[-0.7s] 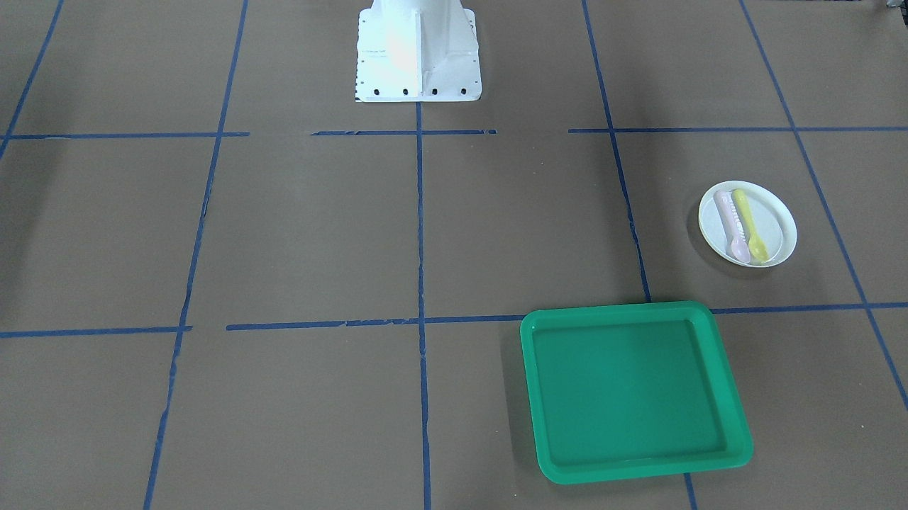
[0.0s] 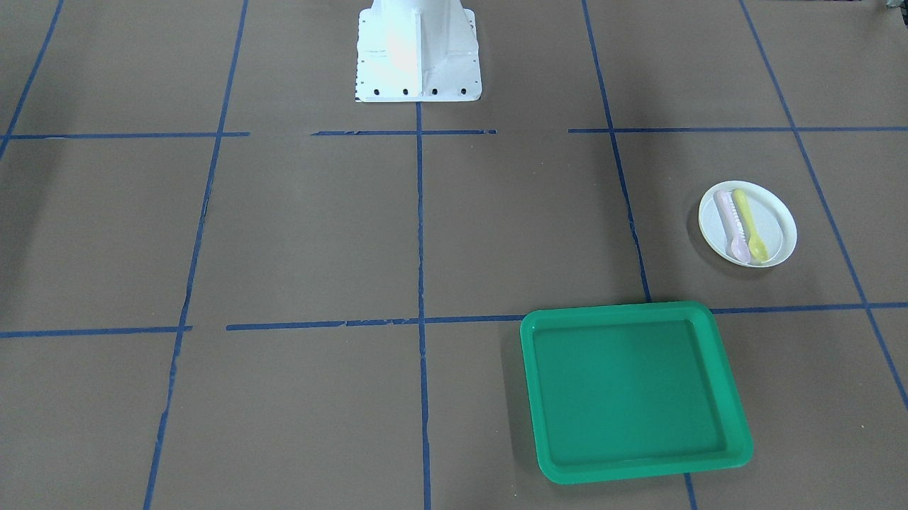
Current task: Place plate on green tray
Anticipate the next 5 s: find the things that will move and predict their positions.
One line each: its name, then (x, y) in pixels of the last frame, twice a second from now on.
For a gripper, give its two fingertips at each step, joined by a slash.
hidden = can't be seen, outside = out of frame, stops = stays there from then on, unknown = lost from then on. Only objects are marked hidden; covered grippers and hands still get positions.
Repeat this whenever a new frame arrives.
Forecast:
white plate with two spoons: (748, 224) (748, 224) (748, 224) (748, 224) (746, 224) (744, 225) (734, 217) (708, 217) (676, 279) (644, 341) (623, 376)
robot's left gripper: outside outside/(898, 160) (864, 202)/(823, 196) (823, 228)/(785, 225) (805, 230)/(780, 228) (798, 230)/(777, 228) (770, 215)/(769, 215) (754, 210)/(753, 210) (724, 288)/(723, 288) (698, 364)/(697, 364) (670, 367)/(668, 367)

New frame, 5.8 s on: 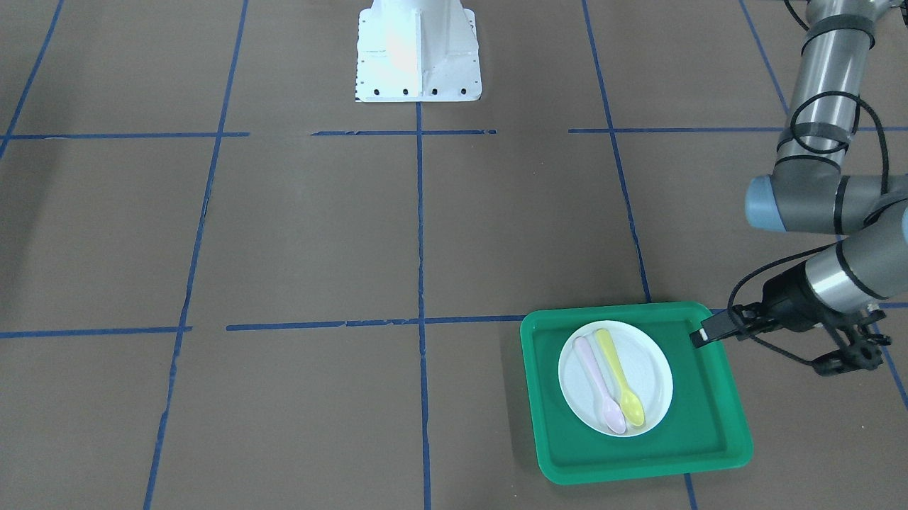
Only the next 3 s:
robot's left gripper: (752, 320)/(712, 323) (867, 243)/(819, 237) outside outside stops

